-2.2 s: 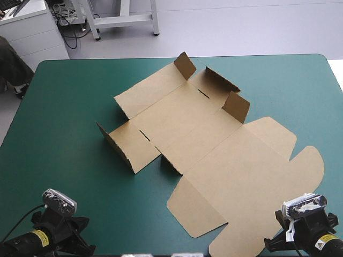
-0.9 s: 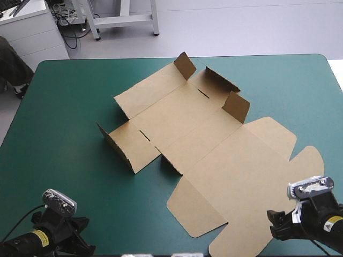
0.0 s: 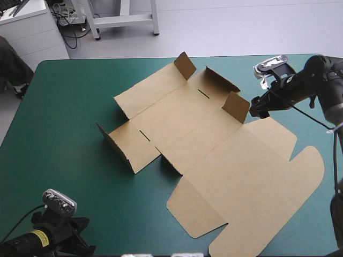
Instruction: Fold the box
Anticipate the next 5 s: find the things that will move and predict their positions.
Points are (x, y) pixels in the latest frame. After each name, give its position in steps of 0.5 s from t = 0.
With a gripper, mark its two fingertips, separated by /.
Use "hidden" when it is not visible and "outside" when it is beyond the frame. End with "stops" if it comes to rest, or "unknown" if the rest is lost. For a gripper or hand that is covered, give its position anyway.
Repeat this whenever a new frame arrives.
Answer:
brown cardboard box: (219, 151) (219, 151) (219, 151) (216, 150) (207, 147) (198, 145) (191, 146) (184, 151) (182, 157) (185, 162) (185, 163)
left gripper: (87, 220)/(95, 247) (87, 220)/(95, 247) (87, 220)/(95, 247) (87, 220)/(95, 247) (87, 220)/(95, 247) (87, 220)/(95, 247) (83, 211)/(90, 242) (74, 194)/(81, 232) (69, 185)/(77, 227) stops
right gripper: (251, 112)/(254, 100) (241, 109)/(244, 96) (233, 110)/(237, 100) (224, 110)/(229, 102) (213, 102)/(216, 96) (202, 95)/(204, 91) (193, 93)/(193, 90) (185, 97)/(185, 93) (180, 102)/(181, 92) (186, 100)/(190, 85) (200, 91)/(209, 80)

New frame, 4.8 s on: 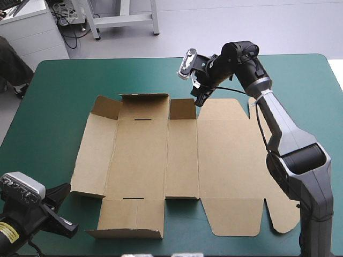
left gripper: (69, 185)/(77, 227) (69, 185)/(77, 227) (68, 180)/(76, 221) (70, 160)/(83, 191) (75, 142)/(93, 165) (87, 136)/(107, 152) (89, 134)/(102, 141) (61, 124)/(59, 133) (39, 116)/(40, 128) (67, 136)/(46, 152) (83, 148)/(64, 162)
right gripper: (192, 94)/(196, 83) (210, 87)/(223, 76) (255, 74)/(277, 73) (272, 115)/(294, 110) (285, 157)/(307, 150) (286, 195)/(308, 185) (285, 200)/(307, 190) stops

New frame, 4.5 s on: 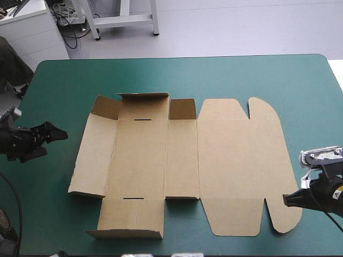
brown cardboard box: (185, 163) (185, 163) (185, 163) (187, 161) (190, 158) (196, 154) (206, 152) (200, 159) (202, 160) (202, 165) (198, 172)
left gripper: (67, 136)/(46, 152) (83, 148)/(64, 162) (99, 160)/(81, 172) (106, 160)/(92, 168) (106, 151)/(97, 155) (110, 139)/(106, 139) (134, 116)/(130, 113) (151, 103)/(148, 100) (163, 99)/(161, 95) (168, 105)/(167, 100) (167, 113)/(166, 108)

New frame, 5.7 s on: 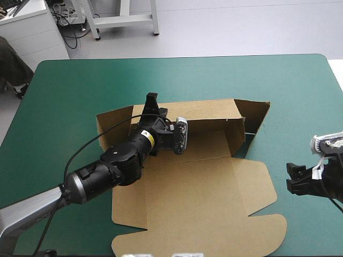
brown cardboard box: (190, 176) (189, 176) (191, 176) (192, 175) (190, 175) (190, 175) (190, 175) (190, 175) (191, 175) (191, 175) (204, 169)
left gripper: (160, 120)/(160, 115) (160, 118)/(160, 112) (164, 117)/(164, 112) (167, 116)/(167, 111) (165, 114)/(164, 109) (165, 114)/(164, 109) (165, 114)/(164, 109) (165, 115)/(164, 109) (165, 115)/(164, 110) (165, 115)/(165, 110) (184, 128)/(186, 103)
right gripper: (288, 185)/(288, 167) (284, 142)/(285, 131) (269, 113)/(271, 101) (257, 91)/(259, 78) (255, 107)/(256, 95) (247, 118)/(249, 109) (239, 129)/(242, 122) (235, 133)/(238, 126) (234, 133)/(237, 124) (233, 132)/(235, 121) (236, 121)/(243, 116)

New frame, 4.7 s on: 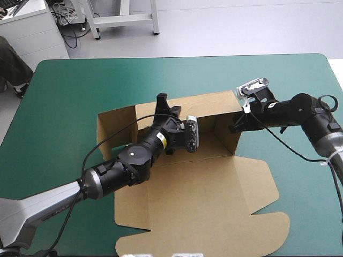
brown cardboard box: (191, 173) (213, 165) (214, 164) (214, 164) (213, 165) (210, 170) (209, 171) (209, 168) (209, 166) stops
left gripper: (173, 126)/(178, 108) (192, 130)/(192, 101) (196, 145)/(203, 114) (162, 120)/(132, 77) (109, 103)/(86, 83) (91, 104)/(72, 93) (90, 109)/(73, 97) (89, 110)/(72, 98) (89, 110)/(72, 98) (87, 113)/(69, 101) (83, 117)/(65, 107)
right gripper: (230, 129)/(235, 119) (241, 116)/(248, 114) (243, 115)/(250, 113) (242, 115)/(250, 113) (244, 116)/(251, 115) (244, 116)/(252, 114) (237, 105)/(246, 105) (233, 99)/(243, 99) (233, 100)/(242, 98) (232, 104)/(243, 100) (231, 108)/(245, 104)

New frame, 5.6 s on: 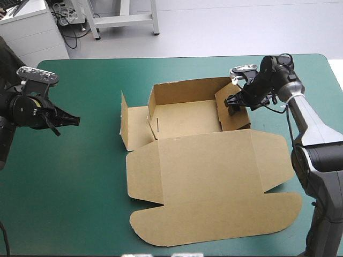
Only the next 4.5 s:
brown cardboard box: (209, 165) (209, 164) (214, 153) (228, 126) (225, 136) (222, 145) (222, 146) (222, 142) (217, 136) (211, 131)
left gripper: (79, 122)/(60, 112) (80, 121)/(61, 112) (80, 120)/(61, 111) (81, 117)/(66, 110) (100, 121)/(92, 117) (119, 125)/(116, 122) (132, 124)/(130, 121) (138, 116)/(136, 113) (144, 108)/(142, 103) (149, 99)/(148, 93)
right gripper: (230, 114)/(248, 108) (235, 112)/(241, 110) (240, 99)/(245, 97) (265, 72)/(274, 71) (269, 84)/(278, 82) (270, 93)/(280, 91) (269, 96)/(279, 93) (266, 93)/(276, 90) (258, 87)/(268, 85) (250, 82)/(260, 79)

